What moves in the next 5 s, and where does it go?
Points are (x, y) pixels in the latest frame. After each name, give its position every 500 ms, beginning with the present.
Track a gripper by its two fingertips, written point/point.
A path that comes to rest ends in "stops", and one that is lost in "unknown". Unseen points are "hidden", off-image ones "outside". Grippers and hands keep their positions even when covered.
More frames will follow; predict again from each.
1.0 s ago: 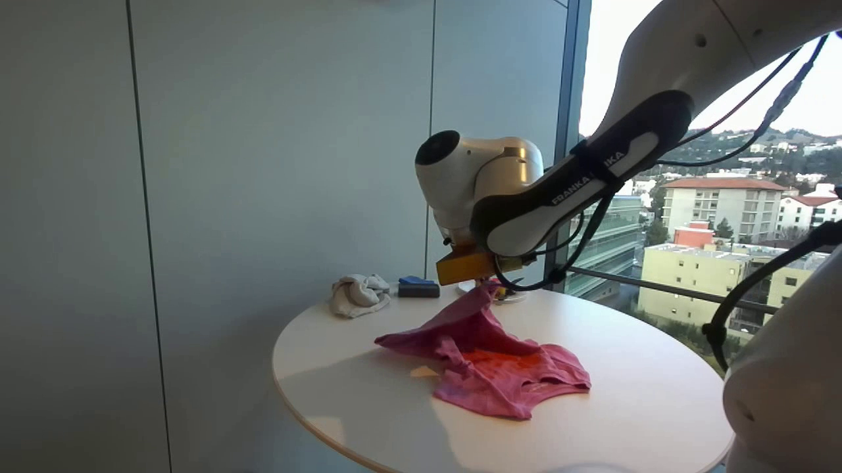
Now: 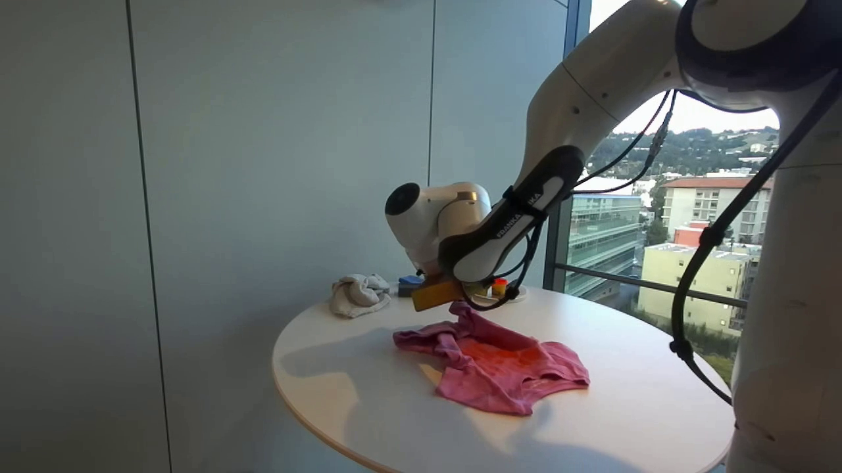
gripper: (459, 300)/(457, 301) (468, 280)/(466, 281) (474, 271)/(459, 274) (473, 287)/(434, 291) (472, 302)/(428, 299) (462, 325)/(422, 313) (468, 327)/(434, 309) (463, 336)/(431, 317) (451, 334)/(434, 324) (432, 324)/(431, 324) (429, 312)/(426, 311)

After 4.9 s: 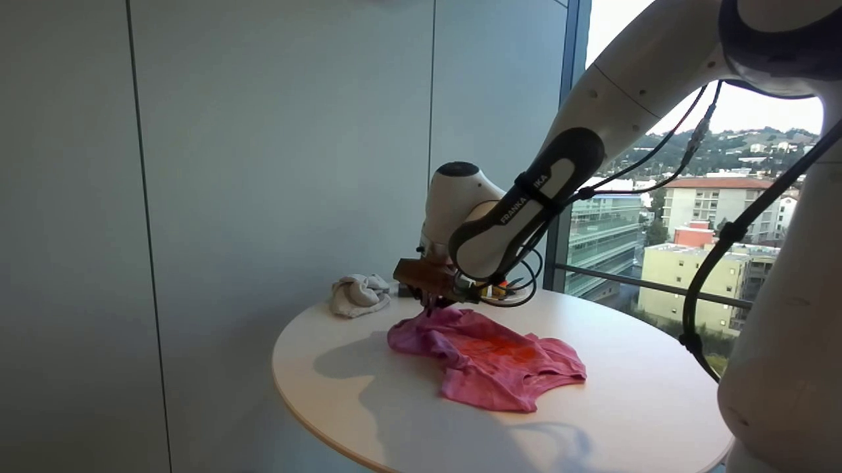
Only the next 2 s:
pink shirt with orange print: (488, 359) (484, 355) (469, 348) stops
gripper: (428, 314)/(425, 313) (422, 309)/(419, 308) (410, 293)/(408, 292) (416, 296)/(394, 293) (474, 313)/(433, 317)

